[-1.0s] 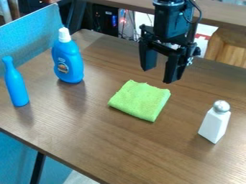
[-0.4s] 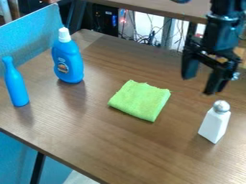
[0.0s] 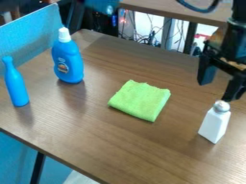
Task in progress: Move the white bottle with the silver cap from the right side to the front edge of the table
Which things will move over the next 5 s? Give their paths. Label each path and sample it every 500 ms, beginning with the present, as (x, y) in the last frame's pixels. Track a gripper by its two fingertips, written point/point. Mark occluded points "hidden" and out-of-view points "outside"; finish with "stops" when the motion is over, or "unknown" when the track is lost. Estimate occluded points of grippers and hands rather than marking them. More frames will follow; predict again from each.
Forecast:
white salt shaker with silver cap: (216, 123) (216, 123) (216, 124) (218, 127) (203, 137) (184, 149) (171, 156) (155, 155) (152, 158) (153, 161) (154, 163)
black robot gripper: (204, 83)/(228, 100) (203, 93)/(227, 110) (207, 98)/(229, 114) (216, 106)/(232, 118) (202, 116)/(219, 129) (182, 127)/(202, 142) (167, 133)/(186, 147) (151, 133)/(169, 146) (147, 131)/(168, 146) (144, 128)/(171, 147) (132, 117)/(160, 136)

